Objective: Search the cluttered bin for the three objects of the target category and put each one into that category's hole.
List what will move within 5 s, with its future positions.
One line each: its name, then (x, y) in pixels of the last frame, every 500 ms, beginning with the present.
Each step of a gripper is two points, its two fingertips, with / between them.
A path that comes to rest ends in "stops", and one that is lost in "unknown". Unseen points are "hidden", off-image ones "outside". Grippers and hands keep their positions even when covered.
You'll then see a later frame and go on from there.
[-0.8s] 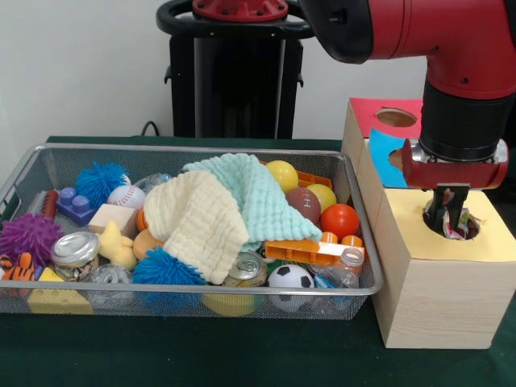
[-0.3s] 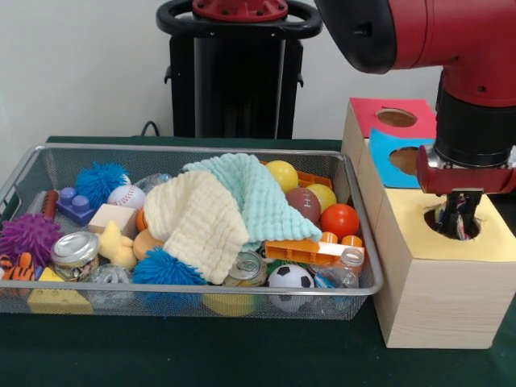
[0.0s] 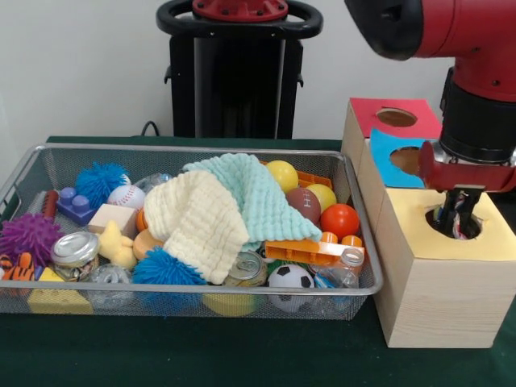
crumpled colorful paper: (454, 232) (452, 230) (450, 232) (448, 238) (446, 241) (446, 241) (446, 240) (445, 242) (444, 236) (448, 224) (452, 216)
gripper: (444, 232)/(444, 232) (442, 230)/(442, 230) (439, 232)/(439, 232) (437, 244)/(437, 244) (433, 251)/(433, 251) (433, 250)/(433, 250) (445, 254)/(421, 250) (427, 252)/(427, 252) (429, 248)/(429, 248) (435, 218)/(435, 218) (441, 210)/(441, 210)

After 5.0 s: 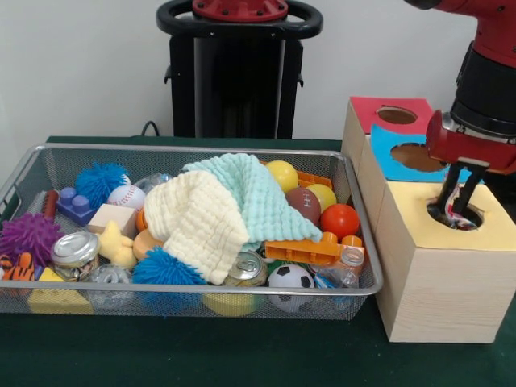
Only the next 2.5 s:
crumpled colorful paper: (452, 216) (455, 204) (454, 199) stops
gripper: (443, 210)/(443, 210) (465, 201)/(453, 198) (489, 191)/(453, 183) (511, 153)/(472, 144) outside/(500, 54) outside

